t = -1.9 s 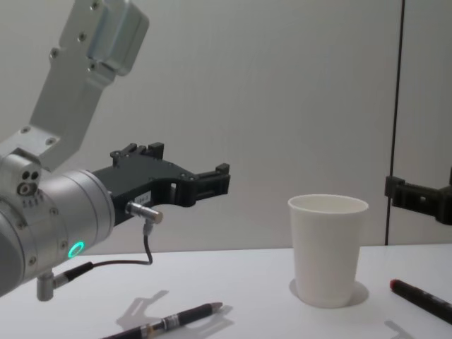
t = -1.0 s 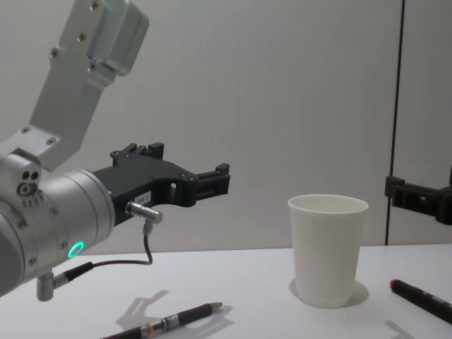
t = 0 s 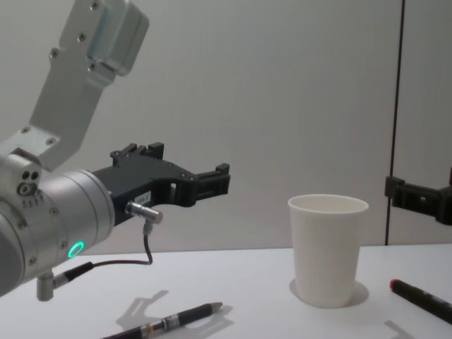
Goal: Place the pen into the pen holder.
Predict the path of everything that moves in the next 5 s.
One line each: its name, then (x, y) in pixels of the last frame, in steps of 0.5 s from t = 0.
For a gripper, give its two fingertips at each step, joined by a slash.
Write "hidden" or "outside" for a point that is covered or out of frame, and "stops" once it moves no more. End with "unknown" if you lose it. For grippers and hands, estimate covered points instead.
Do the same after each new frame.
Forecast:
right gripper: (391, 186)/(451, 176) (410, 189)/(451, 178) outside outside outside outside (449, 229)/(451, 220) (433, 254)/(451, 244) (417, 274)/(451, 263) (404, 298)/(451, 286) (396, 309)/(451, 296)

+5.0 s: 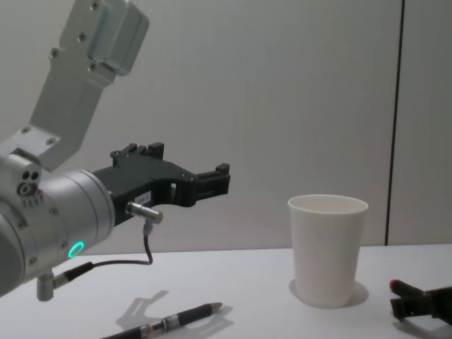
right gripper: (396, 309)/(451, 296) (401, 309)/(451, 297) (404, 310)/(451, 298) (406, 310)/(451, 298) (407, 311)/(451, 299) (407, 311)/(451, 299) (408, 310)/(451, 298) (409, 309)/(451, 297) (411, 308)/(451, 296) (413, 307)/(448, 296) (419, 305)/(433, 298)

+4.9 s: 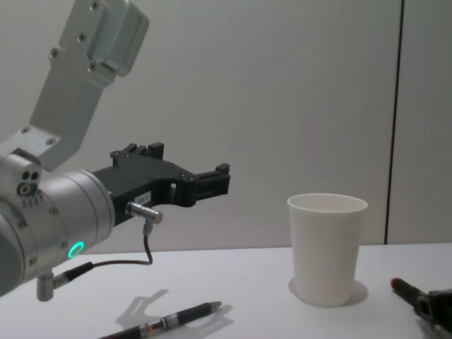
black marker with red ends: (432, 308) (430, 300) (431, 256) (423, 185) (402, 121) (380, 100) (356, 108) (333, 120) (321, 136) (310, 147) (302, 179)
right gripper: (420, 307)/(434, 300) (417, 296)/(431, 290) (415, 246)/(429, 242) (404, 171)/(417, 168) (382, 104)/(394, 102) (358, 83)/(370, 81) (335, 93)/(350, 89) (314, 106)/(328, 101) (302, 122)/(316, 117) (291, 134)/(305, 129) (282, 139)/(301, 133)

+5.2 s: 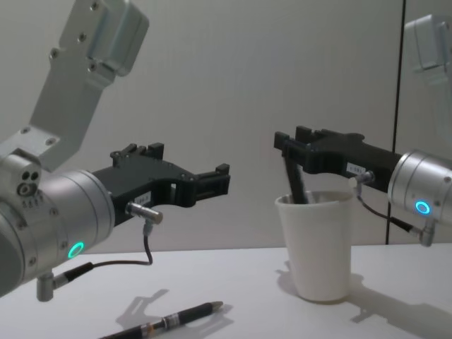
black marker with red ends: (299, 198) (310, 210) (321, 221) (325, 226) stops
left gripper: (224, 171)/(157, 150) (224, 171)/(157, 150) (224, 171)/(157, 150) (224, 171)/(157, 150) (224, 171)/(157, 150) (224, 171)/(157, 150) (224, 171)/(157, 150) (222, 173)/(156, 152) (213, 185)/(149, 163) (204, 196)/(142, 174) (193, 213)/(134, 189)
right gripper: (279, 141)/(301, 134) (285, 137)/(318, 130) (292, 134)/(334, 126) (305, 134)/(353, 126) (324, 139)/(374, 132) (348, 156)/(402, 147) (372, 173)/(430, 163) (391, 186)/(451, 176) stops

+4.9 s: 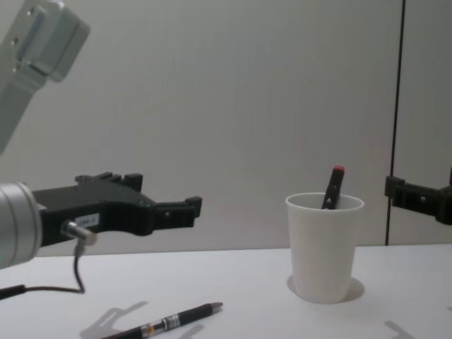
left gripper: (196, 206)/(136, 182) (181, 242)/(126, 215) (179, 281)/(129, 249) (182, 314)/(134, 278) (180, 325)/(133, 290) (177, 335)/(131, 301) (172, 337)/(127, 305) (174, 338)/(129, 309) (176, 338)/(132, 310) (172, 335)/(137, 312) (168, 331)/(142, 314)

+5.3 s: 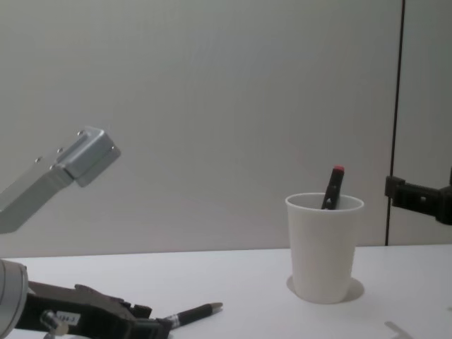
black pen with silver tip: (156, 328) (151, 323) (145, 316) (141, 248) (137, 180) (173, 150) (220, 128) (261, 111) (283, 113) (302, 115) (309, 118)
left gripper: (165, 329)/(145, 316) (158, 322)/(145, 313) (153, 316)/(143, 309) (148, 247)/(138, 242) (144, 179)/(133, 175) (180, 148)/(168, 145) (226, 126)/(214, 124) (267, 109)/(254, 107) (289, 110)/(275, 108) (308, 113)/(294, 110) (314, 117)/(301, 114)

